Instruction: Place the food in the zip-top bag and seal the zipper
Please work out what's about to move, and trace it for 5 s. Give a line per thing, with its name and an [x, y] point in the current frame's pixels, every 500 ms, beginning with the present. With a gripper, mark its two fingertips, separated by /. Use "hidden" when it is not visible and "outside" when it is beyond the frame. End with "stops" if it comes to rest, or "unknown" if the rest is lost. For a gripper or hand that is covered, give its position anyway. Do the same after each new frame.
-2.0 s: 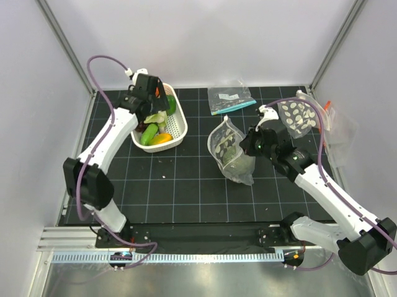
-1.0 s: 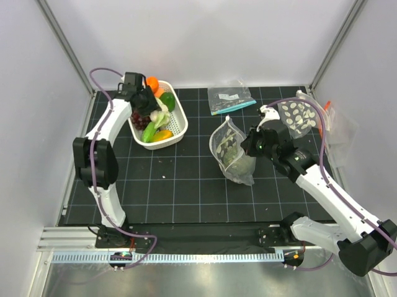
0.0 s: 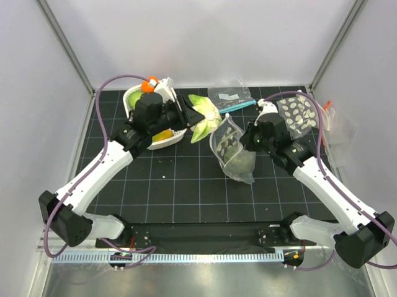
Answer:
clear dotted zip-top bag: [233, 149] [234, 150] [238, 153] [240, 154] [238, 151] [240, 152] [240, 152] [241, 152] [223, 144] [227, 149] [233, 154]
cauliflower with green leaves: [204, 117] [223, 130] [230, 139] [236, 148] [240, 154] [239, 158] [238, 158] [238, 158] [224, 151] [233, 156] [237, 159]
round grey-green melon: [239, 160] [241, 160] [244, 161] [248, 161] [247, 154] [247, 153] [247, 153] [247, 153] [222, 141] [229, 148] [236, 154]
robot's left gripper: [196, 118]/[203, 116] [216, 130]/[225, 129] [224, 138]/[233, 138] [233, 139]/[242, 141] [223, 143]/[245, 145] [211, 133]/[234, 135] [197, 163]/[217, 164] [222, 158]/[223, 158] [214, 131]/[214, 131] [190, 134]/[209, 136] [159, 126]/[181, 122]
robot's right gripper: [241, 140]/[242, 140] [242, 138]/[243, 138] [247, 134]/[248, 134] [243, 135]/[244, 135] [246, 134]/[247, 134] [246, 135]/[246, 135] [245, 135]/[246, 135] stops

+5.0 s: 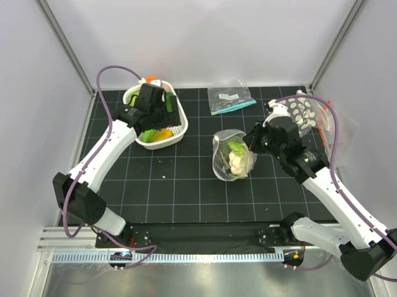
clear dotted zip-top bag: [233, 155] [233, 154] [233, 154] [233, 154] [233, 154] [233, 153] [230, 154] [227, 154] [223, 158] [225, 156] [229, 153]
cauliflower with green leaves: [237, 160] [236, 160] [236, 160] [236, 160] [236, 160] [236, 161] [234, 162] [231, 161] [228, 162] [231, 161] [234, 160]
long light-green vegetable: [150, 131] [150, 131] [150, 131] [150, 132] [150, 133] [169, 129] [192, 129] [203, 129] [219, 132] [225, 137] [224, 146]
robot's left gripper: [157, 125]/[179, 121] [153, 121]/[173, 121] [148, 126]/[168, 127] [144, 128]/[159, 128] [148, 131]/[158, 131] [166, 116]/[176, 116] [190, 121]/[200, 125] [206, 123]/[214, 132] [222, 124]/[228, 135] [228, 129]/[233, 139] [224, 123]/[235, 143]
robot's right gripper: [244, 138]/[245, 138] [244, 138]/[244, 138] [243, 138]/[244, 138] [243, 138]/[244, 138] [243, 138]/[244, 138] [241, 139]/[242, 139] [235, 142]/[236, 142] [228, 140]/[228, 140] [226, 138]/[226, 138] [235, 134]/[235, 135] [238, 134]/[238, 134]

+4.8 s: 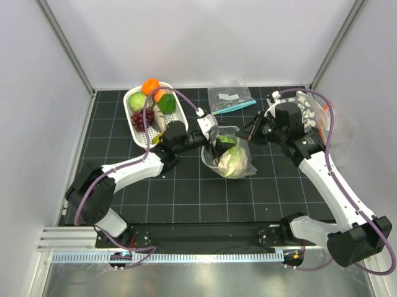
clear dotted zip-top bag: [228, 153] [231, 153] [233, 152] [233, 152] [229, 150] [226, 152] [222, 157] [220, 158] [216, 153] [212, 143] [212, 139]
cauliflower with green leaves: [233, 161] [236, 160] [238, 159] [238, 159] [231, 160] [226, 165] [222, 170] [219, 169] [211, 164] [204, 150] [202, 144]
long light-green vegetable: [225, 144] [223, 151] [222, 153] [222, 153] [220, 150] [219, 147] [219, 149] [216, 149] [212, 146] [214, 137] [213, 131]
round grey-green melon: [235, 158] [237, 157] [238, 157] [239, 157] [233, 158] [229, 162] [225, 166] [224, 165] [227, 155] [228, 148] [227, 144]
robot's left gripper: [225, 124]/[235, 144] [212, 115]/[228, 131] [190, 133]/[206, 136] [199, 150]/[212, 153] [211, 157]/[211, 157] [220, 141]/[220, 141] [219, 153]/[219, 153] [213, 154]/[213, 154] [199, 143]/[199, 143] [205, 123]/[205, 123] [207, 122]/[207, 122]
robot's right gripper: [237, 134]/[237, 134] [240, 133]/[241, 133] [241, 133]/[241, 133] [241, 133]/[241, 133] [241, 136]/[241, 136] [223, 146]/[224, 146] [220, 151]/[220, 151] [214, 152]/[224, 153] [220, 142]/[230, 141] [233, 133]/[245, 130] [228, 138]/[238, 130]

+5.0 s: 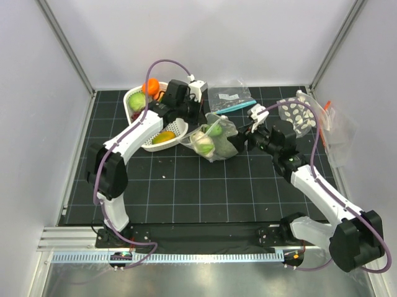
clear dotted zip-top bag: [212, 139] [214, 139] [215, 139] [214, 141] [215, 144] [215, 145] [216, 145] [220, 144] [233, 133] [245, 131] [230, 131]
cauliflower with green leaves: [202, 144] [202, 144] [202, 144] [202, 144] [202, 145] [202, 145] [202, 145] [207, 145] [223, 140] [233, 137] [220, 137]
long light-green vegetable: [213, 131] [213, 131] [212, 131] [212, 132] [212, 134] [212, 134] [213, 134] [218, 134] [232, 126] [245, 122] [231, 121]
round grey-green melon: [226, 144] [228, 144] [228, 144] [228, 145] [228, 148] [228, 149] [228, 149] [232, 148] [245, 136] [257, 135] [243, 136]
robot's left gripper: [207, 122]/[207, 122] [207, 121]/[207, 121] [199, 119]/[207, 123] [204, 109]/[213, 119] [216, 114]/[219, 120] [218, 121]/[220, 128] [222, 124]/[222, 124] [222, 126]/[222, 126] [215, 129]/[216, 130] [212, 135]/[213, 135] [198, 135]/[199, 135]
robot's right gripper: [228, 138]/[238, 129] [224, 125]/[232, 117] [224, 121]/[224, 121] [221, 127]/[221, 126] [220, 129]/[220, 128] [220, 129]/[220, 129] [220, 129]/[221, 129] [229, 125]/[229, 125] [252, 112]/[252, 112] [270, 106]/[270, 106] [253, 105]/[253, 105]

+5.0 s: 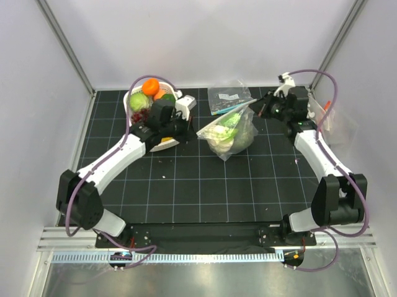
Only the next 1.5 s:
clear dotted zip-top bag: [229, 131] [195, 142] [179, 151] [177, 153]
cauliflower with green leaves: [219, 137] [186, 151] [173, 163] [171, 165]
long light-green vegetable: [230, 121] [194, 133] [173, 146] [168, 148]
round grey-green melon: [242, 136] [208, 143] [193, 148] [191, 149]
robot's left gripper: [196, 136]/[196, 136] [161, 142]/[164, 142] [143, 143]/[166, 142] [140, 149]/[161, 154]
robot's right gripper: [250, 106]/[250, 106] [213, 111]/[218, 111] [221, 104]/[240, 104] [251, 136]/[272, 137]

